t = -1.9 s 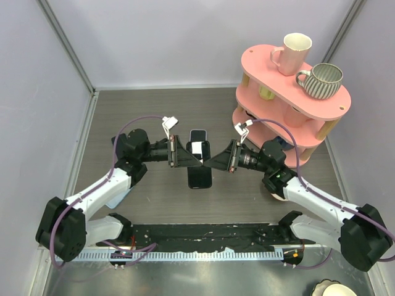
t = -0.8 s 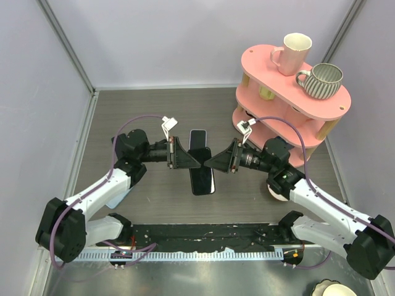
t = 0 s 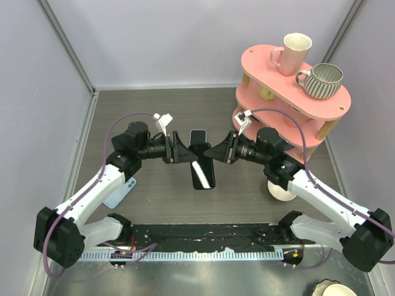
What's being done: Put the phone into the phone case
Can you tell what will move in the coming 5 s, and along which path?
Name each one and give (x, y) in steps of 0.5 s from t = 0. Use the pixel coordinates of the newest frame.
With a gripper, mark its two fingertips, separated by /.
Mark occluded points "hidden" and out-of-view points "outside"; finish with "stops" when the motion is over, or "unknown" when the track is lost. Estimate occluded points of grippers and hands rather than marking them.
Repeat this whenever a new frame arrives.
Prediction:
black phone in black case: (202, 166) (192, 160) (176, 144) (173, 141) (176, 143) stops
robot's left gripper: (190, 157)/(197, 157) (138, 148)/(157, 142) (126, 157)/(146, 148) (126, 161)/(147, 153) (127, 164)/(148, 155) (126, 164)/(147, 154) (128, 165)/(149, 156) (128, 166)/(147, 156) (127, 166)/(145, 152) stops
robot's right gripper: (205, 153)/(206, 152) (195, 149)/(197, 149) (178, 134)/(180, 134) (176, 132)/(178, 132) (180, 133)/(185, 135) (188, 135)/(190, 135) (173, 142)/(174, 142) (171, 140)/(172, 140) (196, 130)/(197, 130) (206, 133)/(206, 132) (208, 131)/(208, 131)

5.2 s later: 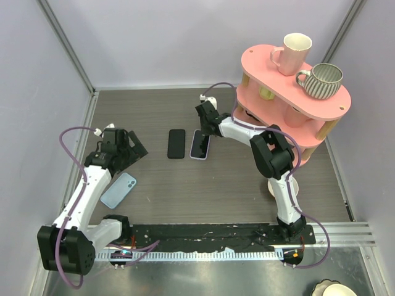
light blue phone case: (118, 191) (118, 191) (118, 191) (118, 191) (118, 191) (122, 190) (142, 183) (162, 177) (170, 182) stops
robot's left gripper: (127, 164)/(145, 152) (114, 158)/(128, 143) (115, 180)/(127, 164) (127, 176)/(141, 163) (126, 179)/(143, 171) (134, 182)/(147, 177) (154, 181)/(154, 181) (177, 164)/(177, 164) (181, 167)/(181, 167) (163, 150)/(178, 135) (122, 154)/(140, 145)
robot's right gripper: (208, 131)/(208, 131) (184, 135)/(197, 132) (182, 151)/(200, 146) (186, 151)/(204, 145) (192, 151)/(211, 145) (193, 149)/(213, 143) (197, 150)/(218, 144) (204, 149)/(225, 144) (205, 152)/(226, 148) stops

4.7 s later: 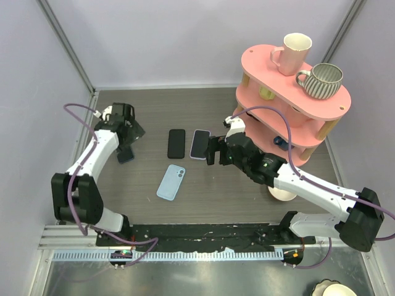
dark blue phone: (123, 148) (123, 148) (123, 148) (127, 149) (135, 151) (152, 162) (157, 165) (161, 167) (164, 165) (176, 159) (194, 154)
robot's left gripper: (124, 149)/(140, 136) (117, 156)/(136, 148) (115, 155)/(133, 149) (119, 154)/(133, 149) (130, 157)/(144, 152) (147, 168)/(161, 163) (154, 173)/(168, 168) (156, 172)/(169, 167) (157, 172)/(171, 168) (166, 165)/(179, 162) (156, 172)/(172, 168)
robot's right gripper: (206, 153)/(226, 149) (206, 153)/(227, 149) (208, 153)/(229, 147) (208, 153)/(230, 147) (195, 155)/(215, 151) (178, 149)/(195, 150) (167, 147)/(177, 152) (165, 156)/(171, 160) (165, 162)/(166, 162) (176, 154)/(178, 154) (193, 154)/(195, 155)

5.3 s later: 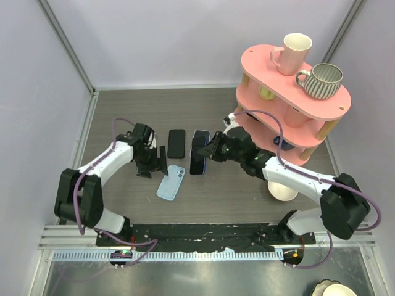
dark blue phone: (198, 155) (207, 158) (209, 162) (199, 177) (185, 175) (186, 181) (181, 182) stops
light blue phone case: (171, 183) (171, 183) (183, 183) (184, 183) (185, 183) (184, 184) (181, 185) (179, 185) stops
robot's left gripper: (152, 176)/(168, 173) (160, 184)/(170, 183) (176, 190)/(183, 189) (156, 166)/(174, 158) (143, 165)/(159, 154) (148, 169)/(163, 158) (156, 175)/(168, 163) (157, 173)/(163, 165) (160, 179)/(160, 179) (166, 177)/(166, 177) (166, 178)/(166, 178)
robot's right gripper: (200, 152)/(201, 152) (208, 154)/(210, 154) (210, 157)/(212, 157) (199, 175)/(201, 175) (184, 171)/(185, 171) (185, 179)/(186, 178) (181, 179)/(182, 179) (180, 179)/(181, 179) stops

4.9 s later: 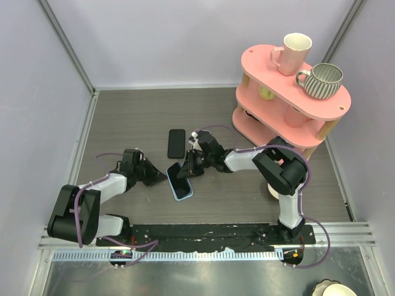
robot's right gripper: (178, 177)/(180, 177) (178, 177)/(180, 178) (180, 174)/(184, 176) (186, 168)/(194, 169) (190, 173)/(193, 174) (186, 175)/(194, 176) (182, 178)/(192, 178) (178, 177)/(188, 177) (178, 176)/(187, 178) (177, 177)/(183, 179) (181, 180)/(184, 181)

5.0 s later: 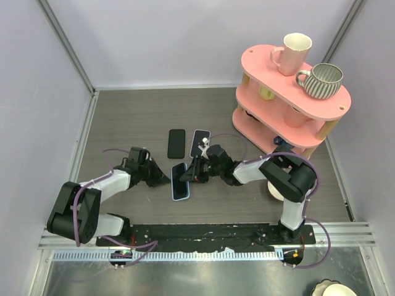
dark blue phone: (180, 181) (180, 182) (179, 182) (180, 182) (181, 181) (186, 169) (187, 160) (187, 161) (189, 164) (191, 167) (192, 168)
light blue phone case: (180, 182) (181, 183) (180, 183) (181, 183) (181, 181) (186, 169) (187, 160) (187, 161) (189, 164) (191, 167) (192, 168)
robot's left gripper: (170, 181)/(170, 181) (170, 181)/(170, 181) (171, 182)/(171, 182) (171, 182)/(171, 182) (171, 181)/(171, 181) (168, 164)/(178, 161) (183, 165)/(186, 163) (190, 167)/(190, 167) (191, 172)/(191, 171) (193, 175)/(193, 175) (194, 176)/(194, 176)
robot's right gripper: (181, 180)/(184, 181) (179, 179)/(185, 181) (183, 180)/(183, 181) (182, 180)/(186, 182) (183, 181)/(185, 181) (192, 164)/(193, 164) (192, 160)/(193, 161) (191, 159)/(192, 159) (191, 152)/(194, 152) (192, 148)/(193, 148) (193, 148)/(194, 148)

